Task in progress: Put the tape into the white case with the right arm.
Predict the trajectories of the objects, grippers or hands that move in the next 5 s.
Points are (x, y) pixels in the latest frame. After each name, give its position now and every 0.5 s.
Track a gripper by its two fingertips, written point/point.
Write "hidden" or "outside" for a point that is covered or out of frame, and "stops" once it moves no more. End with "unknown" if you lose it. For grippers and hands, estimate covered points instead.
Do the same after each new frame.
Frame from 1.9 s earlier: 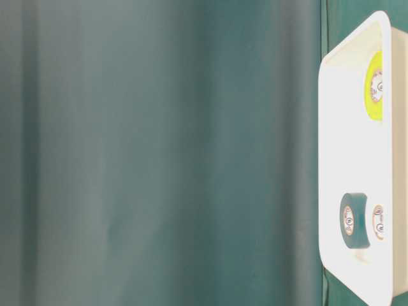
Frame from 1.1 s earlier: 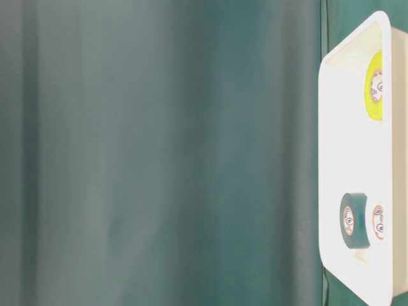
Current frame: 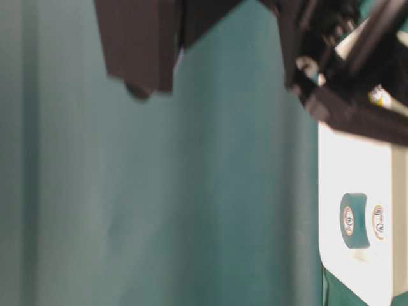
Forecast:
red tape roll: hidden hidden hidden hidden hidden hidden hidden hidden hidden (324, 205) (314, 181)
robot's right gripper: outside outside outside outside outside outside outside outside outside/(405, 256) (315, 211)/(312, 207) (296, 177)/(294, 174)

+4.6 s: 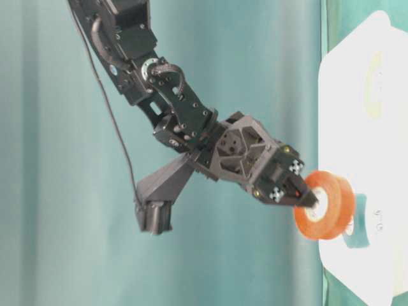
red tape roll: (324, 205) (313, 176) (339, 170) (358, 165) stops
robot's right gripper: (309, 203)/(306, 199) (298, 173)/(295, 170) (303, 153)/(300, 150) (310, 161)/(294, 143) (310, 126)/(294, 110) (310, 64)/(295, 54) (313, 13)/(298, 10) outside/(317, 9) outside (391, 0)/(362, 28) outside/(397, 170)

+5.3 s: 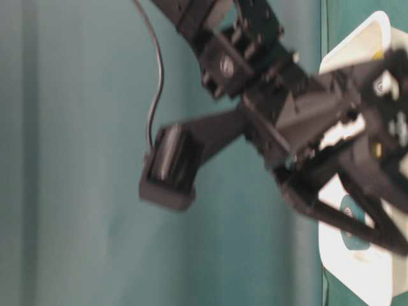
blue tape roll: hidden hidden hidden hidden hidden hidden hidden hidden (339, 273) (320, 233) (329, 194)
robot's right gripper: outside outside outside outside outside outside outside outside (343, 299)/(340, 294) (321, 223)/(319, 220) (338, 162)/(335, 160)

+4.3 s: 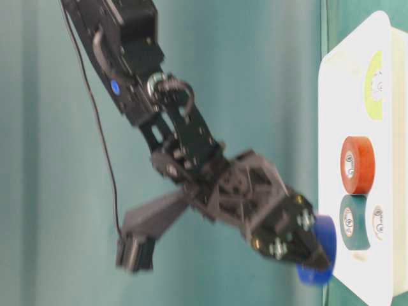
blue tape roll: (317, 250) (325, 211) (333, 171) (347, 155) (364, 154) (372, 154) stops
robot's right gripper: (318, 266)/(316, 262) (334, 175)/(332, 173) (335, 166)/(332, 163) (345, 167)/(332, 156) (362, 155)/(337, 137) (349, 69)/(325, 63) outside outside outside outside outside

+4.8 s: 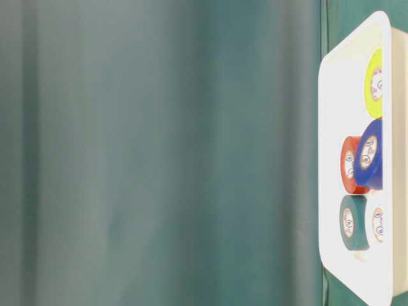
black tape roll: hidden hidden hidden hidden hidden hidden hidden hidden (388, 138) (372, 139) (336, 136)
robot's right gripper: outside outside outside/(392, 64) outside outside outside outside outside outside (404, 128)/(398, 128) (336, 143)/(333, 141)

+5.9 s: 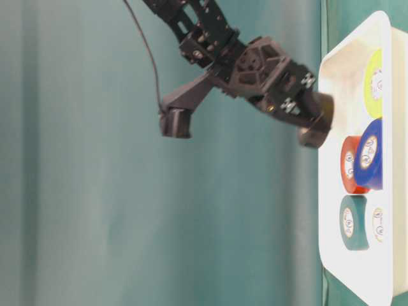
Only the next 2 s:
black tape roll: (316, 120) (330, 111) (344, 102) (355, 95) (356, 95)
robot's right gripper: (320, 130)/(318, 127) (328, 95)/(326, 92) (331, 92)/(324, 86) (337, 80)/(317, 65) (315, 3)/outside

